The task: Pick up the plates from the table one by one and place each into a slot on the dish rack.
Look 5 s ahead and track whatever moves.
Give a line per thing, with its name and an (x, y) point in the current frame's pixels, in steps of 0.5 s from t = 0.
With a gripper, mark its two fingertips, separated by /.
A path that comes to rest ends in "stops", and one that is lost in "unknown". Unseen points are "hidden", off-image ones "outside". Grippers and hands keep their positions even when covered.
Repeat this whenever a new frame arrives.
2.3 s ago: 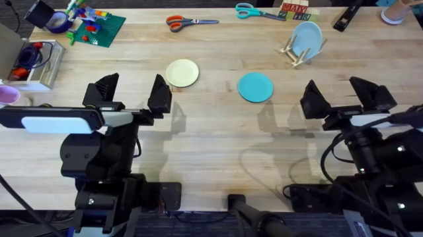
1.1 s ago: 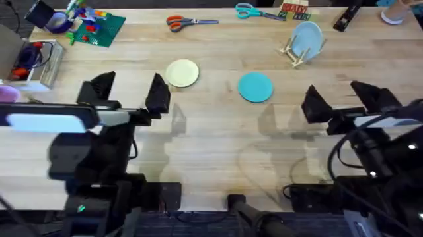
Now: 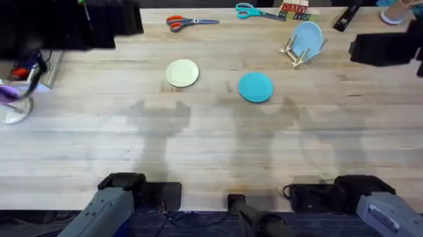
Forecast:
robot's left gripper: (70, 17)/(127, 17) (84, 20)/(135, 18) (110, 21)/(111, 21) (130, 20)/(130, 20) (169, 26)/(169, 26) (201, 34)/(201, 34) (225, 42)/(225, 42) (235, 50)/(235, 50) (242, 70)/(242, 70) (245, 72)/(245, 72) (244, 79)/(244, 79)
robot's right gripper: (357, 46)/(410, 42) (349, 42)/(399, 38) stops

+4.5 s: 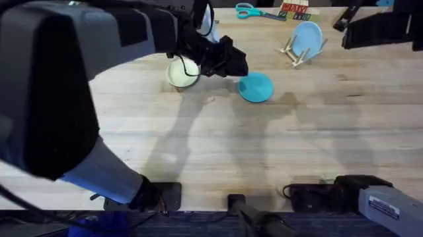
robot's left gripper: (245, 72)/(245, 72) (244, 79)/(244, 79) (246, 81)/(246, 81) (245, 80)/(245, 80) (245, 79)/(245, 79) (244, 83)/(244, 83) (245, 86)/(245, 86) stops
robot's right gripper: (349, 42)/(399, 38) (349, 42)/(399, 38) (349, 42)/(399, 38) (349, 42)/(399, 38) (349, 42)/(399, 38) (349, 42)/(399, 38) (349, 42)/(399, 38) (340, 42)/(383, 42) (308, 48)/(334, 57) (290, 71)/(312, 79) (274, 71)/(293, 79)

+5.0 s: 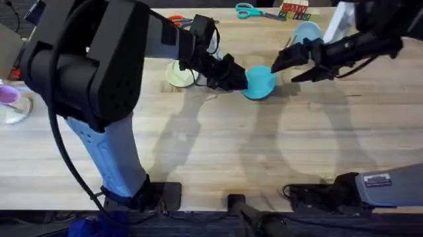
teal plate: (258, 82) (258, 82) (258, 82) (258, 82) (258, 82) (258, 82) (258, 83) (265, 80) (288, 62) (316, 42) (334, 36)
robot's left gripper: (245, 86)/(245, 86) (245, 86)/(245, 86) (245, 86)/(245, 86) (245, 86)/(245, 86) (245, 86)/(245, 86) (245, 86)/(245, 86) (245, 86)/(245, 86) (233, 78)/(233, 78) (208, 65)/(209, 65) (173, 72)/(173, 72) (141, 68)/(175, 74)
robot's right gripper: (274, 71)/(293, 79) (264, 67)/(282, 76) (257, 70)/(275, 78) (256, 72)/(273, 79) (256, 74)/(273, 81) (264, 79)/(265, 79) (264, 79)/(264, 79) (268, 81)/(268, 81) (293, 53)/(294, 53) (323, 36)/(323, 35) (341, 30)/(341, 30)

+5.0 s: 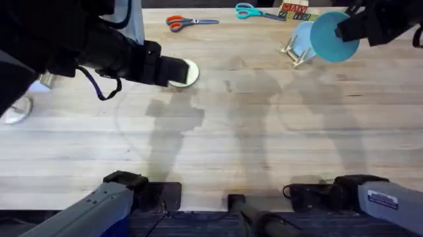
teal plate: (334, 36) (336, 24) (329, 13) (319, 20) (319, 20) (318, 20) (313, 26) (308, 31) (307, 33) (306, 35) (305, 38)
robot's right gripper: (341, 30)/(341, 30) (343, 18)/(343, 18) (335, 6)/(335, 6) (324, 14)/(324, 14) (321, 17)/(321, 17) (324, 13)/(324, 13) (315, 20)/(315, 20) (312, 24)/(312, 24) (310, 26)/(310, 26) (308, 30)/(308, 30) (307, 32)/(307, 32)

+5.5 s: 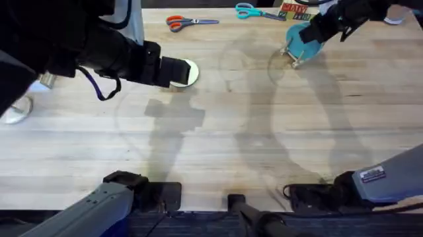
robot's left gripper: (138, 68)/(176, 75) (138, 68)/(176, 75) (138, 68)/(176, 75) (138, 68)/(176, 75) (138, 68)/(176, 75) (138, 68)/(176, 75) (138, 68)/(176, 75) (156, 71)/(158, 72) (157, 78)/(157, 78) (161, 76)/(161, 76) (168, 67)/(169, 67)
robot's right gripper: (304, 36)/(305, 35) (298, 40)/(311, 31) (302, 25)/(320, 12) (310, 19)/(331, 4) (309, 30)/(336, 13) (319, 38)/(361, 22) (321, 49)/(364, 37) stops

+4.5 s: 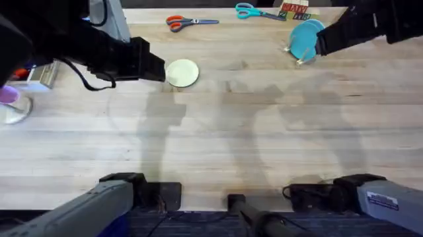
robot's left gripper: (161, 76)/(161, 76) (168, 67)/(169, 67) (174, 66)/(174, 66) (168, 66)/(168, 66) (170, 67)/(170, 67) (170, 67)/(170, 67) (169, 68)/(169, 68) (167, 67)/(167, 67) (167, 67)/(167, 67) (169, 72)/(169, 72) (172, 71)/(172, 71)

